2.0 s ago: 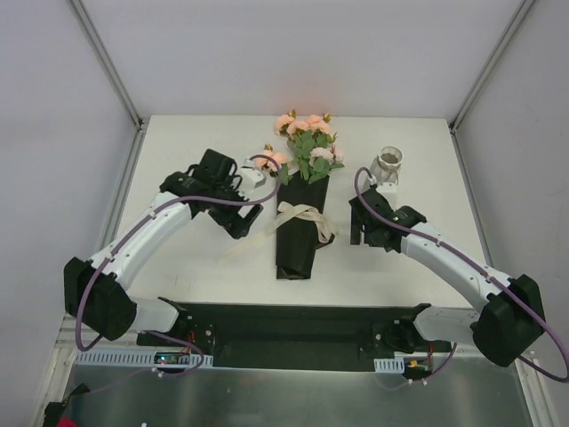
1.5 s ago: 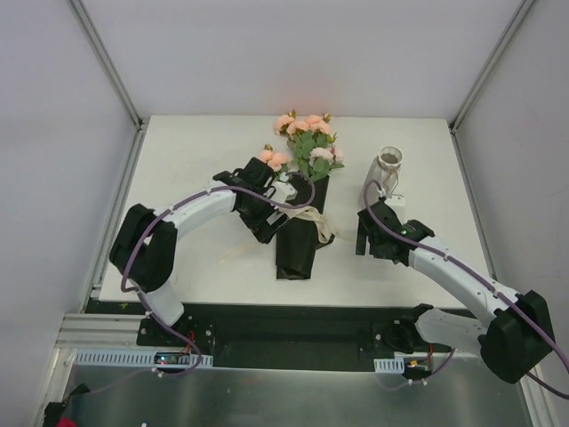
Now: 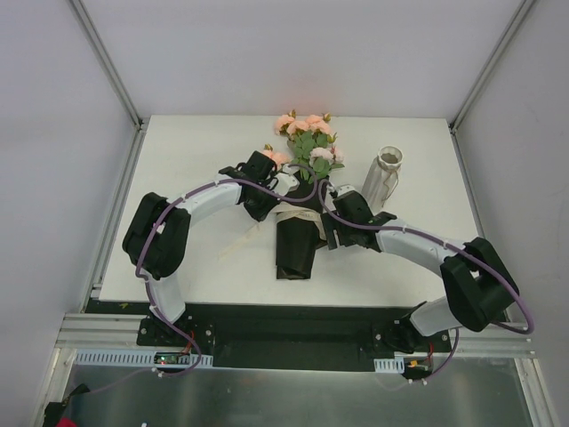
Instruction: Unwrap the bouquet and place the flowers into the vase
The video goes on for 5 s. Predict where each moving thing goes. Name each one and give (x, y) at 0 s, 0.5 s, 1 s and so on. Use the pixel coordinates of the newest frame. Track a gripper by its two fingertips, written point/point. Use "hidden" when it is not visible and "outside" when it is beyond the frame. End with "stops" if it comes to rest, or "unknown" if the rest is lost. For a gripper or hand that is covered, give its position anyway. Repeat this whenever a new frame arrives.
black wrapping paper: (300, 224) (300, 224) (300, 224) (300, 224) (300, 224) (300, 224) (300, 224) (300, 223) (300, 223) (303, 224) (316, 230)
robot's left gripper: (265, 219)/(265, 219) (263, 214)/(263, 214) (262, 213)/(262, 213) (238, 196)/(238, 196) (162, 183)/(166, 184) (159, 186)/(189, 193) (167, 204)/(195, 211) stops
robot's right gripper: (331, 241)/(355, 234) (328, 240)/(339, 236) (336, 235)/(336, 235) (367, 220)/(367, 220) (427, 222)/(432, 225) (334, 235)/(367, 223) (291, 275)/(307, 247) (288, 277)/(299, 249) (285, 262)/(297, 239) (279, 245)/(295, 226) (282, 245)/(307, 226)

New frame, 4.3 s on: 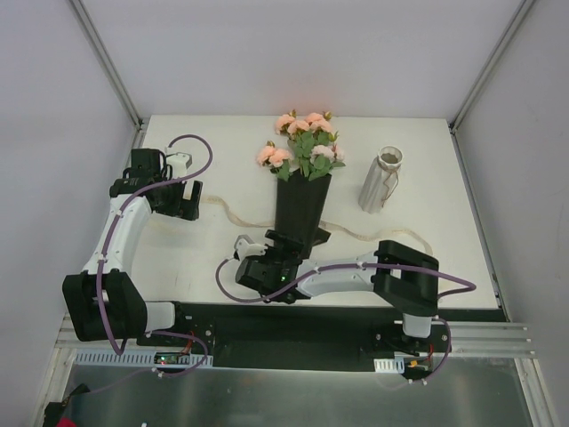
black wrapping paper: (299, 222) (311, 228) (322, 232) (322, 232) (322, 232) (319, 232) (308, 232) (302, 232) (299, 233) stops
robot's left gripper: (170, 208)/(198, 215) (169, 206)/(197, 212) (170, 203)/(199, 210) (175, 199)/(203, 207) (173, 198)/(202, 207) (175, 195)/(204, 204) (138, 182)/(174, 182) (123, 173)/(162, 171) (211, 176)/(237, 188) (246, 194)/(264, 204) (259, 202)/(273, 210)
robot's right gripper: (282, 256)/(295, 234) (280, 239)/(305, 221) (286, 238)/(313, 220) (335, 234)/(362, 235) (326, 230)/(338, 232) (311, 220)/(312, 220) (229, 220)/(229, 219) (210, 240)/(229, 225) (277, 199)/(303, 190) (316, 206)/(342, 201) (322, 205)/(347, 202)

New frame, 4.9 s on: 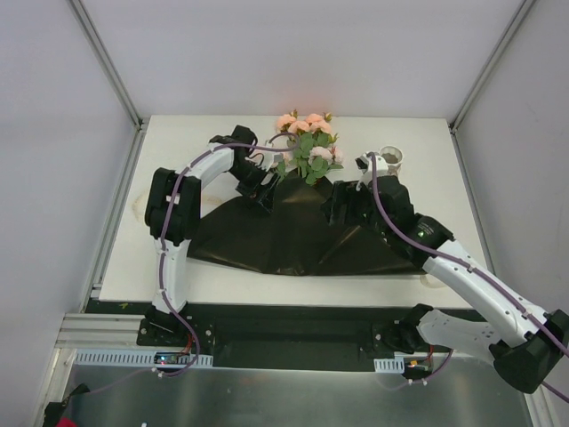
black wrapping paper: (297, 233) (297, 234) (301, 233) (304, 234) (301, 241) (294, 266) (289, 277) stops
peach rose stem with yellow bud: (280, 187) (280, 187) (280, 187) (280, 187) (280, 187) (280, 187) (280, 187) (280, 187) (280, 187) (280, 187) (280, 140)
robot's left gripper: (259, 201)/(273, 210) (267, 205)/(269, 207) (271, 197)/(271, 197) (272, 228)/(272, 228) (254, 269)/(254, 270) (252, 224)/(251, 258) (221, 218)/(237, 234) (211, 221)/(229, 234) (208, 221)/(228, 236) (206, 220)/(227, 234) (202, 215)/(224, 231)
robot's right gripper: (322, 206)/(346, 202) (323, 205)/(346, 202) (331, 198)/(353, 197) (345, 185)/(368, 185) (318, 222)/(336, 217) (299, 279)/(313, 268) (304, 208)/(318, 205) (284, 208)/(297, 205) (283, 198)/(295, 195) (283, 199)/(287, 198) (280, 167)/(280, 167)

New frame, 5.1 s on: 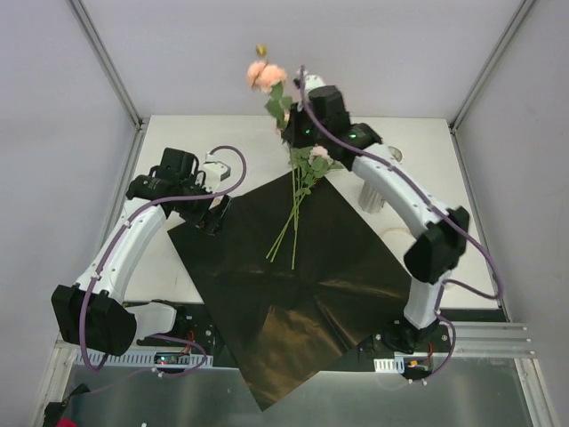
black wrapping paper: (288, 278) (288, 278) (288, 278) (288, 278) (288, 278) (288, 278) (288, 278) (290, 278) (295, 278) stops
peach rose stem with yellow bud: (281, 113) (358, 86) (436, 58) (423, 67) (399, 113) (404, 115) (410, 117) stops
pale pink rose stem: (309, 187) (309, 187) (309, 187) (309, 187) (309, 187) (309, 187) (309, 187) (307, 185) (302, 181) (297, 175) (322, 100)
peach rose stem: (304, 166) (304, 166) (304, 166) (304, 166) (304, 166) (304, 166) (304, 166) (301, 167) (291, 169) (283, 171) (283, 171)
robot's right gripper: (285, 135)/(285, 135) (390, 69)/(390, 69) (434, 64)/(435, 64) (420, 85)/(420, 85) (385, 110)/(413, 110) (315, 145)/(338, 139) (298, 196)/(313, 194) (298, 198)/(307, 198) (302, 197)/(302, 197) (299, 185)/(299, 185) (314, 135)/(314, 135)

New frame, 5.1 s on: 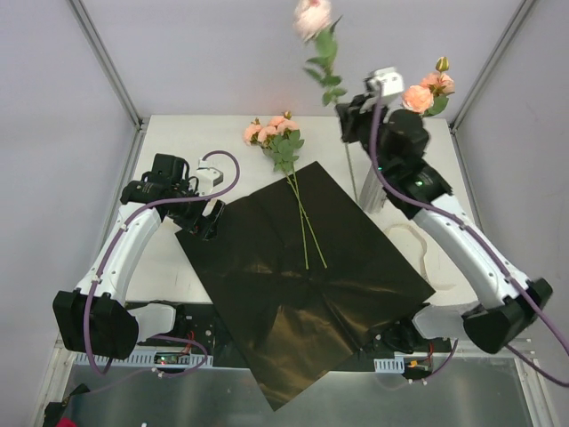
pale pink rose stem: (332, 76) (406, 49) (409, 55) (397, 75) (387, 119) stops
robot's right gripper: (338, 106)/(338, 106) (409, 58)/(409, 58) (410, 64)/(410, 64) (394, 103)/(394, 103) (392, 125)/(414, 126) (310, 171)/(326, 164) (285, 188)/(293, 184) (286, 184)/(294, 180) (286, 189)/(293, 186) (288, 193)/(292, 192) (286, 188)/(286, 188)

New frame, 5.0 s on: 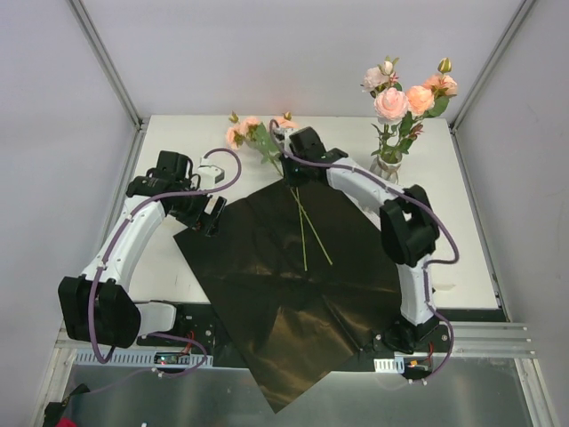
peach rose stem: (274, 166) (358, 88) (419, 43) (442, 50) (433, 62) (419, 85) stops
peach rose stem: (292, 167) (292, 167) (292, 167) (292, 167) (292, 167) (292, 167) (292, 167) (292, 167) (292, 167) (285, 171) (304, 90)
robot's right gripper: (285, 182)/(285, 182) (323, 103)/(323, 103) (425, 70)/(425, 70) (444, 62)/(444, 62) (420, 91)/(420, 91) (387, 120)/(414, 120) (297, 175)/(316, 168) (286, 189)/(302, 183) (293, 195)/(305, 192) (298, 192)/(298, 192) (303, 135)/(303, 135)

